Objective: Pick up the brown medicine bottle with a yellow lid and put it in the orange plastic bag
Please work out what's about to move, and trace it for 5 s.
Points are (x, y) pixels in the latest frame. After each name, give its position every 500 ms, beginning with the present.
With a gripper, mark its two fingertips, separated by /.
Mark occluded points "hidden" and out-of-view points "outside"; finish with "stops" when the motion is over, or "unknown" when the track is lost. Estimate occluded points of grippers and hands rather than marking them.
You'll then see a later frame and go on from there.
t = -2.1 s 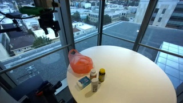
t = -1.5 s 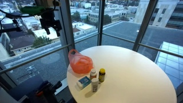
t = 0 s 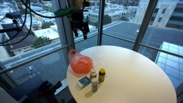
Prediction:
brown medicine bottle with yellow lid: (102, 75) (102, 75) (102, 75) (102, 75) (102, 75) (102, 75) (102, 75) (102, 75) (102, 75) (100, 69) (98, 61)
black robot gripper: (77, 36)/(85, 39) (84, 41)/(92, 45) (93, 48)/(101, 54) (98, 54)/(105, 61) (99, 56)/(106, 64) (100, 62)/(106, 70) (101, 65)/(107, 72) (102, 67)/(108, 74) (101, 68)/(106, 73) (99, 63)/(103, 67) (96, 55)/(100, 58)

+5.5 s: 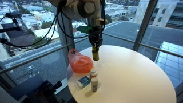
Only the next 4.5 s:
brown medicine bottle with yellow lid: (96, 53) (86, 50) (84, 50) (83, 52) (82, 54) (83, 56) (83, 58) stops
black robot gripper: (94, 47)/(97, 50) (85, 44)/(88, 46) (82, 45)/(86, 47) (82, 47)/(85, 49) (81, 49)/(84, 51) (81, 52)/(84, 53) (80, 54)/(85, 56) (79, 53)/(86, 55) (77, 49)/(85, 52) (76, 46)/(85, 49)

